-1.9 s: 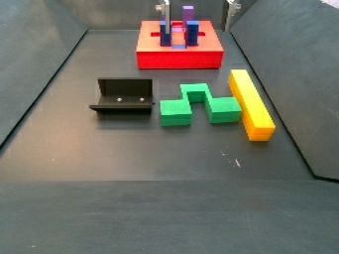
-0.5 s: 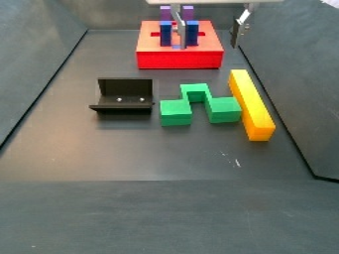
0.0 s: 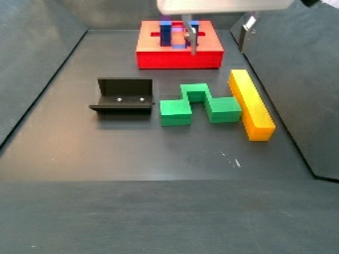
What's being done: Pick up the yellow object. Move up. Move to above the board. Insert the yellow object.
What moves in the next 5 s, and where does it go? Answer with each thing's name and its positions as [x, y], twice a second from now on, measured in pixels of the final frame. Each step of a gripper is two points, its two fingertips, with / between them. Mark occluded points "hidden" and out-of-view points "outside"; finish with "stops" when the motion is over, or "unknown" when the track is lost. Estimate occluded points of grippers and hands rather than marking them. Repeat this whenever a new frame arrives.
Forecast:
gripper: [193, 51]/[238, 50] [215, 60]/[257, 58] [224, 63]/[265, 62] [224, 75]/[264, 73] [224, 87]/[262, 85] [228, 88]/[265, 86] [229, 93]/[266, 90] [229, 98]/[265, 96] [230, 101]/[266, 98] [240, 99]/[256, 98] [240, 98]/[256, 97]

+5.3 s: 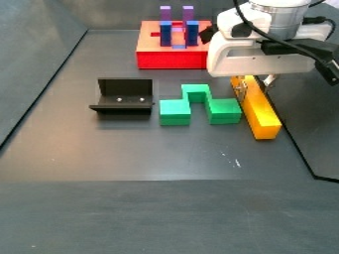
yellow rectangular bar: [255, 102] [252, 102] [264, 70] [281, 30] hidden hidden hidden hidden hidden [178, 2] [178, 4]
gripper: [241, 98]/[257, 97] [238, 99]/[254, 99] [244, 79]/[262, 78] [265, 14]/[287, 13] outside outside outside outside outside outside outside

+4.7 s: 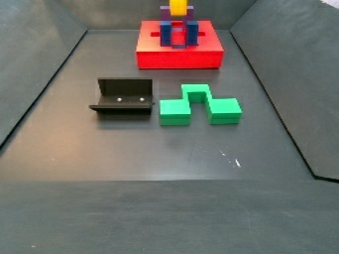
yellow rectangular bar: [178, 2] [178, 4] [178, 7] [178, 8] [177, 9] [176, 10] [176, 10] [177, 13] [178, 17] [178, 19] [178, 24]
gripper: outside outside [169, 2]/[182, 2] [168, 5]/[181, 4] [169, 8]/[182, 8] [168, 10]/[181, 9] [167, 11]/[180, 10] [169, 13]/[182, 12] [169, 16]/[182, 15] [168, 17]/[181, 17] [169, 23]/[182, 24]

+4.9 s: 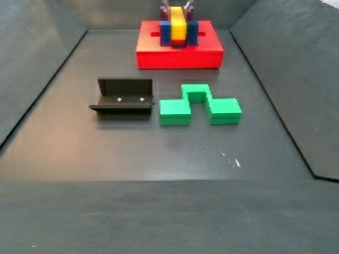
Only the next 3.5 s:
yellow rectangular bar: [178, 23] [178, 27] [178, 29] stops
gripper: [169, 21]/[181, 21] [169, 27]/[182, 27] [169, 28]/[181, 28] [170, 28]/[182, 28] [170, 28]/[182, 28] stops

